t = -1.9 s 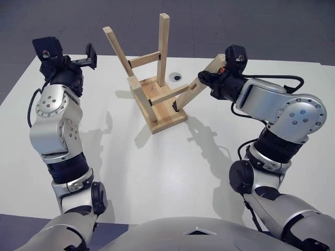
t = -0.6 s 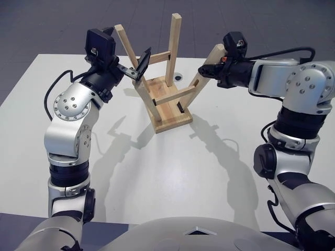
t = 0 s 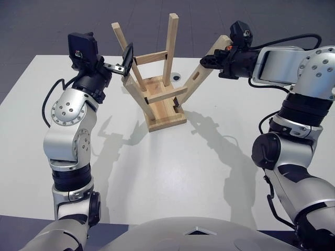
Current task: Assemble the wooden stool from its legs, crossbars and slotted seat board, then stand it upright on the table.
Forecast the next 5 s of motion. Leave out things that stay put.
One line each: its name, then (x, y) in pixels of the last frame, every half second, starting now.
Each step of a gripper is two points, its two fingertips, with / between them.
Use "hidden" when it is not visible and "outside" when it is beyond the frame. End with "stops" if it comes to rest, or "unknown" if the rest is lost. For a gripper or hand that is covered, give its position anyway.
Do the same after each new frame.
wooden stool: (157, 85) (157, 85) (157, 85) (157, 85) (155, 86) (154, 88) (152, 88) (149, 89) (148, 88) (149, 87) (150, 85)
wooden stool leg: (202, 72) (200, 74) (198, 77) (196, 79) (194, 80) (191, 81) (186, 81) (182, 81) (181, 81) (182, 80) (183, 78)
left gripper: (92, 32)/(132, 42) (93, 33)/(133, 43) (95, 34)/(134, 43) (96, 34)/(135, 43) (97, 35)/(135, 44) (99, 38)/(137, 47) (101, 39)/(139, 49) (97, 36)/(134, 44) (79, 32)/(114, 33) (53, 29)/(87, 20) (28, 26)/(60, 7)
right gripper: (200, 62)/(206, 58) (198, 65)/(204, 61) (195, 69)/(202, 65) (194, 72)/(200, 67) (191, 73)/(197, 68) (188, 73)/(195, 68) (182, 74)/(189, 69) (177, 76)/(185, 70) (175, 65)/(188, 61) (173, 45)/(193, 45) (171, 26)/(199, 29)

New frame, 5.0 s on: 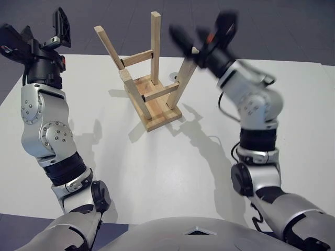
wooden stool: (150, 85) (149, 85) (151, 85) (155, 85) (155, 83) (151, 81) (137, 82) (138, 82) (131, 86) (123, 89) (114, 92)
wooden stool leg: (183, 78) (182, 78) (182, 81) (182, 83) (185, 76) (186, 63) (171, 65) (172, 65) (164, 76) (157, 67) (133, 60)
left gripper: (28, 26)/(60, 7) (63, 43)/(94, 31) (66, 45)/(97, 34) (50, 58)/(80, 46) (56, 75)/(87, 65) (105, 78)/(141, 74) (58, 70)/(101, 62) (80, 88)/(112, 93) (88, 96)/(119, 101) (98, 77)/(132, 87) (85, 15)/(151, 17)
right gripper: (171, 26)/(199, 29) (175, 47)/(200, 41) (177, 8)/(206, 6) (203, 12)/(237, 8) (248, 28)/(285, 28) (190, 81)/(223, 79) (212, 64)/(244, 59) (181, 56)/(210, 42) (170, 76)/(187, 55) (163, 73)/(184, 55) (193, 62)/(219, 53)

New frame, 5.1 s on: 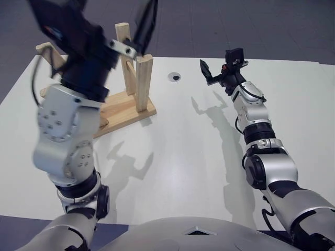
wooden stool: (113, 93) (116, 92) (120, 88) (123, 91) (126, 95) (152, 99) (174, 101) (186, 101) (179, 97) stops
wooden stool leg: (127, 59) (132, 58) (134, 54) (142, 59) (151, 64) (184, 72) (206, 74) (214, 73) (202, 69) stops
left gripper: (81, 0)/(155, 0) (37, 97)/(75, 94) (65, 85)/(103, 83) (70, 84)/(106, 84) (75, 82)/(110, 86) (112, 78)/(139, 88) (135, 78)/(160, 90) (139, 84)/(163, 98) (104, 95)/(130, 110) (103, 81)/(129, 102) (130, 81)/(148, 100)
right gripper: (200, 60)/(228, 53) (178, 75)/(204, 63) (157, 83)/(177, 66) (159, 92)/(177, 72) (161, 100)/(177, 78) (171, 104)/(188, 84) (185, 103)/(203, 84) (206, 108)/(224, 88) (237, 113)/(256, 95) (240, 109)/(256, 86) (226, 104)/(236, 84)

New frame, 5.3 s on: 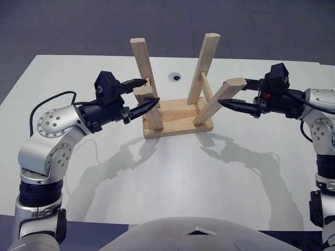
wooden stool: (180, 98) (175, 107) (169, 98) (168, 102) (166, 103) (166, 103) (166, 104) (166, 103) (166, 99) (164, 79) (163, 67)
wooden stool leg: (203, 69) (203, 81) (189, 88) (185, 101) (186, 104) (186, 104) (185, 104) (185, 104) (186, 102) (189, 98) (191, 93)
left gripper: (147, 81)/(160, 98) (147, 89)/(153, 100) (141, 45)/(147, 43) (138, 48)/(148, 50) (131, 55)/(151, 64) (126, 82)/(148, 99) (123, 105)/(146, 127) (129, 111)/(145, 126) (133, 106)/(140, 115) (126, 70)/(131, 69) (103, 43)/(112, 37)
right gripper: (218, 101)/(224, 83) (216, 108)/(221, 96) (200, 53)/(203, 55) (188, 55)/(195, 55) (186, 67)/(196, 62) (201, 108)/(210, 89) (211, 137)/(218, 109) (200, 123)/(208, 103) (199, 113)/(205, 103) (201, 70)/(205, 72) (214, 40)/(223, 47)

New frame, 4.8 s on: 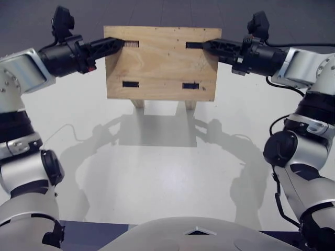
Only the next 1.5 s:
wooden stool leg: (191, 96) (192, 90) (193, 84) (194, 81)
left gripper: (121, 48)/(125, 42) (76, 36)/(92, 29) (30, 24)/(59, 16) (3, 17)/(40, 9)
right gripper: (202, 45)/(205, 53) (231, 33)/(250, 39) (260, 21)/(295, 24) (277, 14)/(322, 16)

